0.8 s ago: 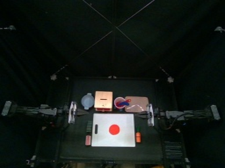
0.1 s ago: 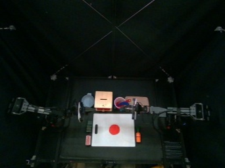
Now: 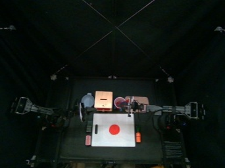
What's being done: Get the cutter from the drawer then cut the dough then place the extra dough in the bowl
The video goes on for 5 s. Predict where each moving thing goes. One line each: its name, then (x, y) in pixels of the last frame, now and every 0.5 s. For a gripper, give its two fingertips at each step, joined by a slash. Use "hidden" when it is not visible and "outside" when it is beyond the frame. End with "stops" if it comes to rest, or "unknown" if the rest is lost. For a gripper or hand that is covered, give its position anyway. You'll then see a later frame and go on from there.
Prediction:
wooden drawer with red front: (104, 103) (104, 103) (104, 103) (104, 103) (104, 103) (104, 103) (104, 103) (104, 103) (104, 105) (103, 107) (103, 110)
left gripper: (94, 112)/(94, 111) (103, 112)/(103, 111) (103, 111)/(103, 110) (102, 112)/(102, 111) (105, 114)/(103, 112) (106, 114)/(104, 111) (106, 114)/(104, 111) (106, 113)/(104, 111) (105, 114)/(104, 113) (105, 116)/(104, 115) (105, 119)/(104, 117)
right gripper: (116, 107)/(116, 108) (100, 99)/(100, 100) (98, 100)/(98, 101) stops

